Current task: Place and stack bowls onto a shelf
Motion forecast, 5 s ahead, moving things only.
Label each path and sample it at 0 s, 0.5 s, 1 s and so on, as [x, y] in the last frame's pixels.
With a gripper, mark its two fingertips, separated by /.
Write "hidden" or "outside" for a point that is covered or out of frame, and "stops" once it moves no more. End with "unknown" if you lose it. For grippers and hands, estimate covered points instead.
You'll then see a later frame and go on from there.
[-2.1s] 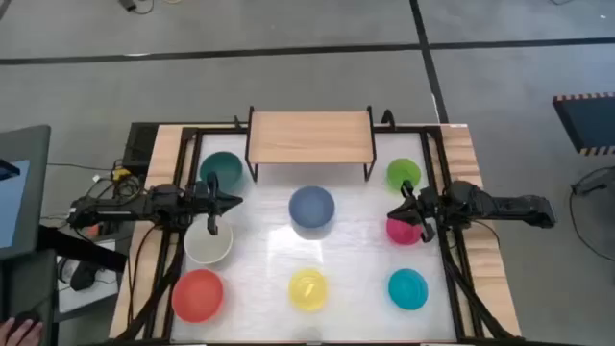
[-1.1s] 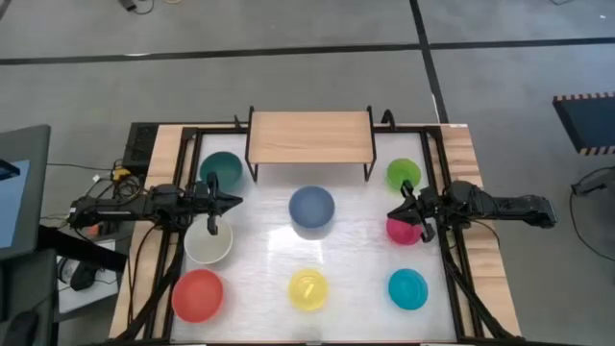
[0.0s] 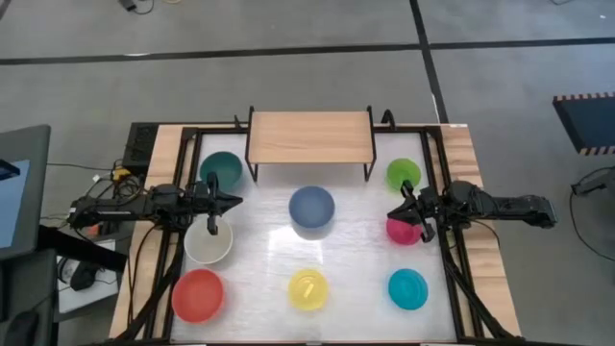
robot's left gripper: [243, 201]/[243, 201] [243, 201]/[243, 201] [243, 201]/[243, 201] [243, 200]/[243, 200] [240, 188]/[240, 188] [237, 181]/[238, 183] [225, 157]/[233, 160] [208, 151]/[218, 150] [203, 169]/[214, 168] [195, 177]/[206, 177] [198, 181]/[206, 180]
robot's right gripper: [389, 217]/[388, 215] [389, 217]/[388, 215] [389, 217]/[388, 215] [390, 208]/[389, 206] [389, 181]/[388, 180] [389, 175]/[389, 175] [388, 167]/[388, 167] [382, 167]/[383, 167] [378, 176]/[379, 176] [376, 180]/[377, 180] [375, 188]/[376, 188]

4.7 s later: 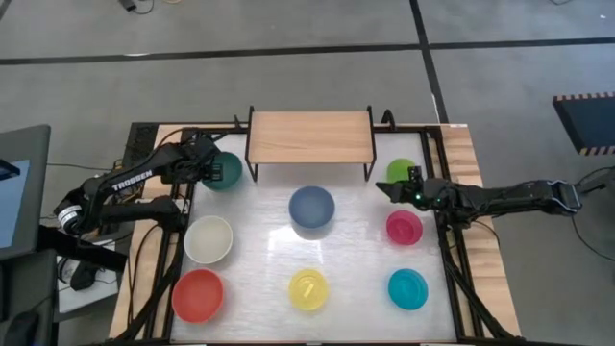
dark green bowl: [221, 171] [218, 172] [220, 150] [221, 127] [238, 120] [266, 123] [276, 124] stops
robot's left gripper: [194, 177]/[205, 177] [202, 186]/[208, 186] [204, 181]/[204, 181] [202, 131]/[202, 131] [240, 110]/[240, 110] [260, 116]/[260, 116] [257, 118]/[259, 118] [250, 113]/[259, 116] [228, 141]/[239, 146] [234, 172]/[243, 179] [245, 186]/[253, 194]
robot's right gripper: [375, 184]/[376, 184] [374, 192]/[375, 192] [375, 200]/[375, 200] [375, 197]/[376, 197] [375, 195]/[376, 195] [375, 195]/[376, 195] [376, 193]/[376, 193] [379, 181]/[379, 181] [361, 191]/[362, 189] [335, 202]/[341, 200] [329, 211]/[336, 209]

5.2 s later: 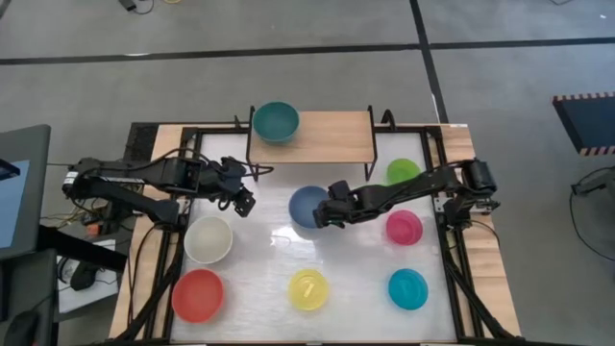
blue bowl: [311, 207] [311, 209] [311, 219] [308, 213] [303, 211] [297, 195] [284, 142] [279, 123] [275, 124] stops
robot's left gripper: [245, 185]/[253, 193] [247, 178]/[255, 186] [272, 190]/[279, 199] [289, 195]/[295, 204] [292, 195]/[294, 197] [289, 174]/[289, 174] [264, 104]/[264, 104] [265, 109]/[265, 109] [260, 104]/[263, 106] [254, 108]/[259, 111] [248, 102]/[253, 105]
robot's right gripper: [328, 211]/[336, 208] [327, 207]/[331, 205] [327, 204]/[327, 204] [325, 199]/[325, 198] [320, 194]/[320, 194] [319, 185]/[331, 175] [344, 171]/[358, 162] [343, 172]/[357, 164] [342, 172]/[356, 164] [338, 173]/[352, 165] [332, 179]/[345, 171]

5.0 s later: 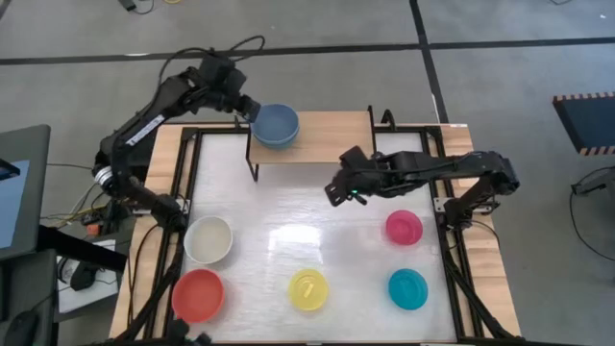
white bowl: [209, 240] [209, 240] [209, 240] [209, 240] [217, 240] [235, 252] [265, 242] [289, 227] [299, 205] [290, 172] [280, 140]
robot's left gripper: [248, 102]/[253, 105] [233, 138]/[237, 143] [210, 174]/[214, 180] [211, 201]/[215, 207] [214, 203]/[217, 209] [214, 201]/[218, 207] [247, 205]/[249, 211] [274, 199]/[278, 210] [289, 196]/[292, 201] [285, 160]/[285, 160] [253, 96]/[253, 96]
robot's right gripper: [332, 179]/[345, 171] [289, 217]/[301, 209] [258, 229]/[266, 225] [227, 235]/[236, 229] [232, 240]/[242, 232] [247, 238]/[247, 238] [283, 219]/[283, 218] [309, 197]/[309, 197] [317, 198]/[318, 196] [322, 184]/[332, 171] [338, 167]/[350, 154]

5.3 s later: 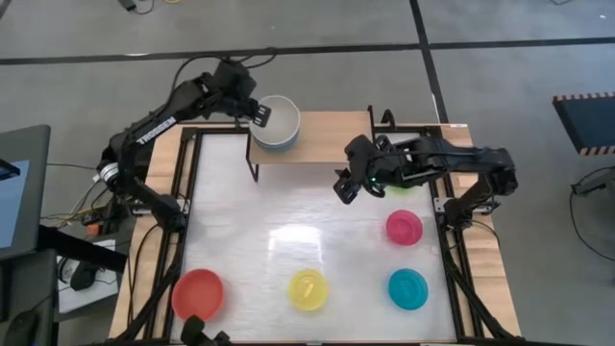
robot's left gripper: [259, 108]/[259, 108] [257, 113]/[259, 114] [246, 103]/[254, 107] [228, 128]/[236, 133] [221, 198]/[225, 205] [215, 246]/[214, 256] [205, 257]/[202, 268] [208, 264]/[204, 275] [205, 270]/[201, 281] [207, 268]/[203, 280] [213, 264]/[210, 275]
robot's right gripper: [337, 172]/[349, 160] [336, 173]/[348, 161] [334, 174]/[346, 162] [300, 200]/[310, 188] [269, 225]/[278, 214] [245, 250]/[253, 240] [238, 266]/[245, 257] [230, 272]/[236, 262] [223, 281]/[229, 270] [224, 279]/[230, 268] [232, 274]/[239, 263]

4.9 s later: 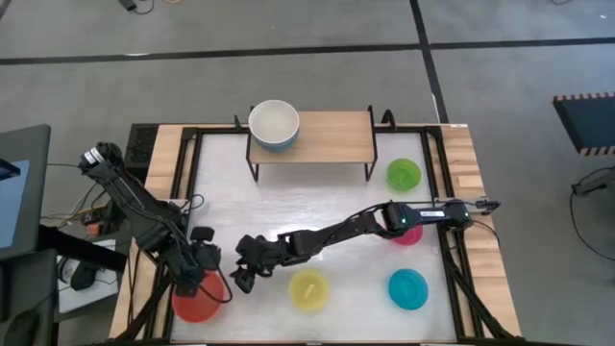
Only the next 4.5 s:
red bowl: [198, 295] [198, 295] [198, 295] [200, 292] [223, 281] [256, 229] [274, 154] [275, 118] [273, 118] [272, 122]
robot's left gripper: [213, 265]/[209, 276] [215, 261]/[213, 272] [211, 270]/[209, 277] [209, 270]/[209, 270] [230, 257]/[230, 257] [259, 210]/[259, 210] [262, 125]/[262, 125] [256, 97]/[256, 97] [260, 107]/[260, 107] [251, 113]/[255, 115]
robot's right gripper: [230, 277]/[237, 265] [249, 271]/[257, 257] [269, 244]/[279, 230] [280, 250]/[291, 236] [301, 237]/[313, 223] [326, 221]/[338, 207] [341, 184]/[351, 168] [371, 159]/[381, 145] [388, 175]/[398, 164] [389, 180]/[399, 171]

